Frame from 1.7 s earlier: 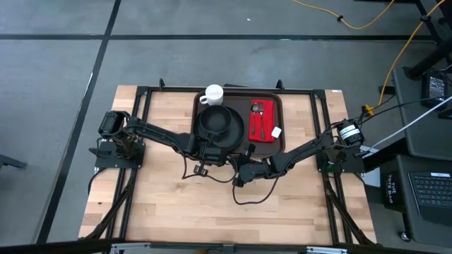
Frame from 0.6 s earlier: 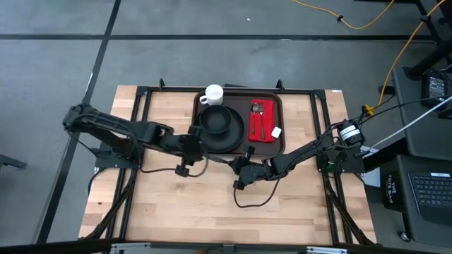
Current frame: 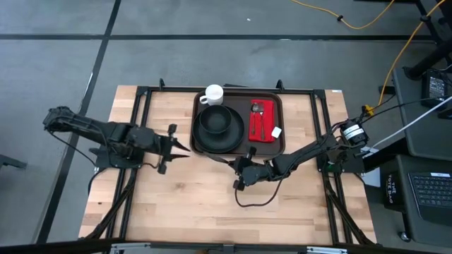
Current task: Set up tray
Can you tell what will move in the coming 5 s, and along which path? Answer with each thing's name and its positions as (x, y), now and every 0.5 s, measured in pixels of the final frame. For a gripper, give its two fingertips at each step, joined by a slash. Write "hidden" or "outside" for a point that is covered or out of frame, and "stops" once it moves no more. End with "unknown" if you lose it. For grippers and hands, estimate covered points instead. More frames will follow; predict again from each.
dark table knife: (222, 161) (229, 163) (243, 165) (260, 149) (265, 119) (270, 110) (271, 110) (271, 117) stops
robot's right gripper: (229, 165)/(230, 163) (234, 164)/(235, 162) (244, 165)/(245, 163) (255, 148)/(256, 147) (270, 124)/(271, 123) (271, 114)/(273, 114) (270, 114)/(272, 114) (271, 121)/(273, 121) (266, 123)/(268, 123) stops

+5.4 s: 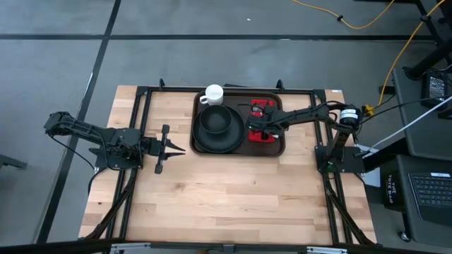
robot's left gripper: (186, 151)/(186, 153) (186, 151)/(186, 153) (186, 151)/(186, 153) (186, 151)/(186, 153) (186, 151)/(185, 152) (175, 152)/(175, 152) (169, 149)/(169, 149) (176, 154)/(176, 154) (178, 145)/(178, 145) (179, 136)/(179, 136) (179, 133)/(179, 133)
robot's right gripper: (266, 121)/(268, 121) (266, 121)/(269, 121) (268, 122)/(271, 122) (266, 117)/(269, 117) (254, 116)/(255, 116) (239, 130)/(240, 130) (227, 139)/(228, 139) (224, 141)/(224, 140) (227, 144)/(227, 144) (256, 141)/(257, 140) (276, 140)/(276, 140)

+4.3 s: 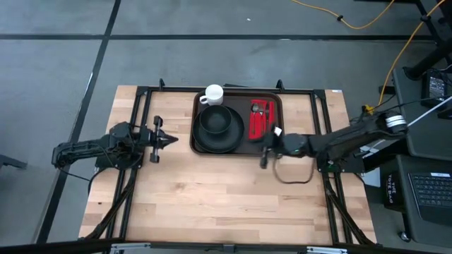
robot's right gripper: (245, 142)/(245, 142) (270, 141)/(270, 141) (281, 143)/(281, 143) (287, 147)/(287, 147) (285, 149)/(285, 148) stops

